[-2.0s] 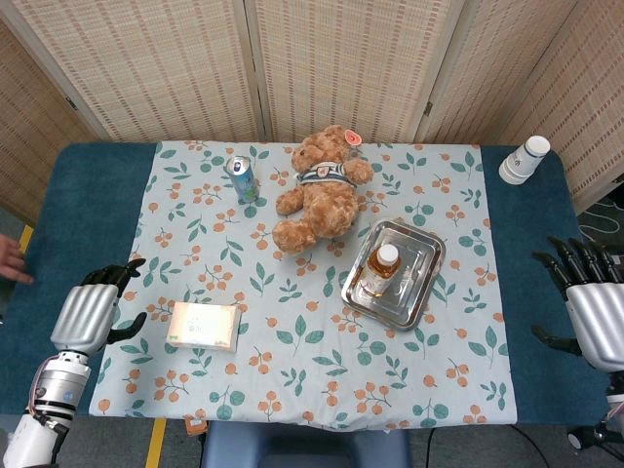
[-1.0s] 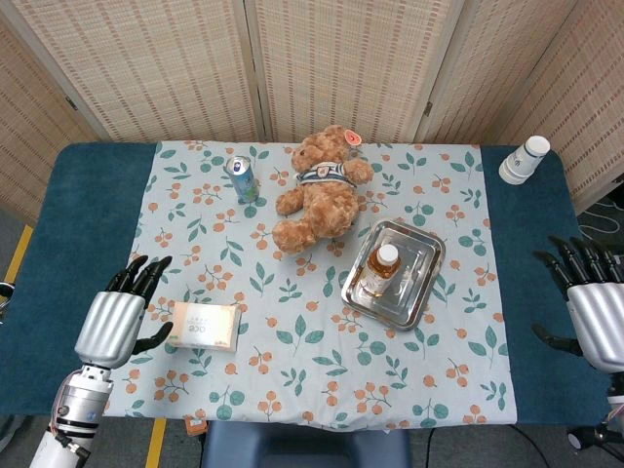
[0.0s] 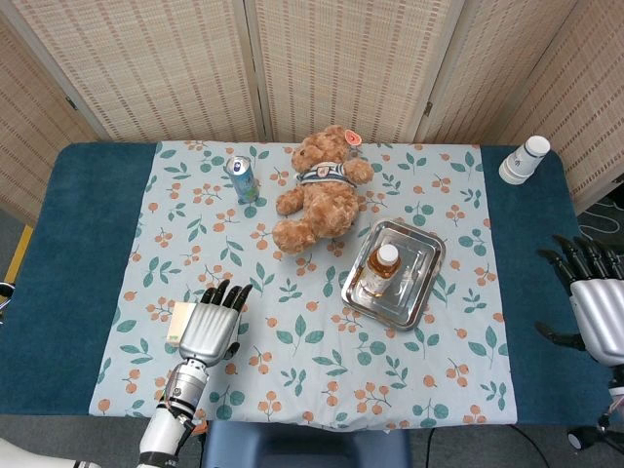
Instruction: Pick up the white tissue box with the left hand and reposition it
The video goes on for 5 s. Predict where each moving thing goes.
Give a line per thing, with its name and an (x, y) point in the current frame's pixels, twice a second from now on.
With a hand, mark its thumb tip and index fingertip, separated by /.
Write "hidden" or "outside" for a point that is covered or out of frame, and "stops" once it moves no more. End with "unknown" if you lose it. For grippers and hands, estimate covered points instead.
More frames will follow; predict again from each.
white tissue box: (204, 326) (204, 326) (204, 326) (204, 326) (204, 325) (213, 318) (234, 289) (237, 283) (240, 293) (244, 299) (242, 300)
left robot hand: (238, 344)/(251, 286) (229, 347)/(242, 289) (222, 349)/(236, 293) (221, 350)/(235, 296) (220, 349)/(233, 297) (228, 340)/(236, 293) (244, 310)/(235, 265) (242, 299)/(220, 258) (245, 310)/(223, 270) (249, 317)/(229, 276) (248, 318)/(219, 264)
right robot hand: (536, 324)/(537, 251) (538, 322)/(539, 249) (539, 322)/(540, 249) (539, 323)/(540, 249) (540, 322)/(542, 248) (541, 320)/(543, 247) (537, 322)/(538, 250) (532, 325)/(532, 254) (531, 325)/(530, 255) (528, 326)/(527, 257) (527, 327)/(526, 258)

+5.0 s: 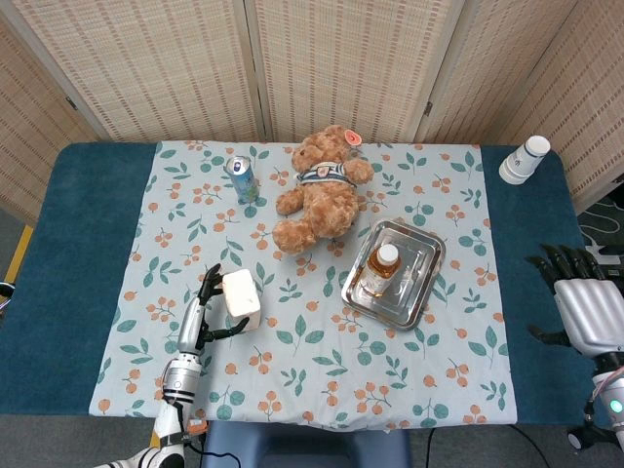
left robot hand: (248, 318)/(219, 264) (247, 318)/(217, 260) (242, 318)/(212, 257) (242, 312)/(215, 242) (235, 308)/(230, 237) (237, 326)/(246, 256) (244, 331)/(245, 261) (249, 326)/(248, 258) (240, 323)/(239, 257) (235, 321)/(234, 266) (237, 316)/(237, 264)

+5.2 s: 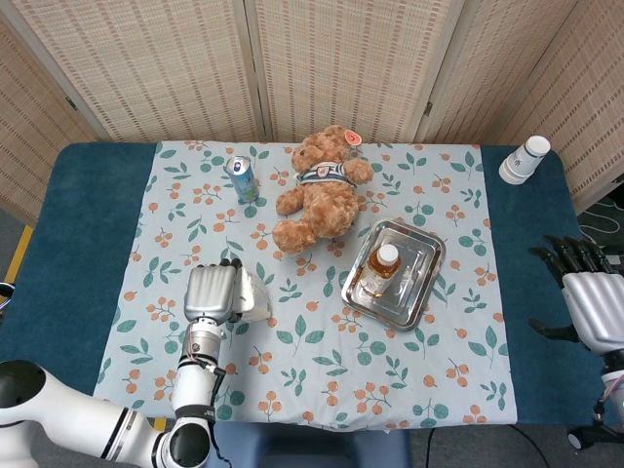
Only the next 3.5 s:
white tissue box: (242, 293) (259, 254) (237, 254) (235, 280) (241, 295) (239, 297) (236, 300) (235, 303)
left robot hand: (240, 312)/(239, 260) (249, 279)/(232, 229) (225, 284)/(202, 240) (223, 307)/(203, 266) (229, 319)/(211, 279) (227, 322)/(209, 282) (227, 325)/(202, 276) (225, 321)/(194, 263)

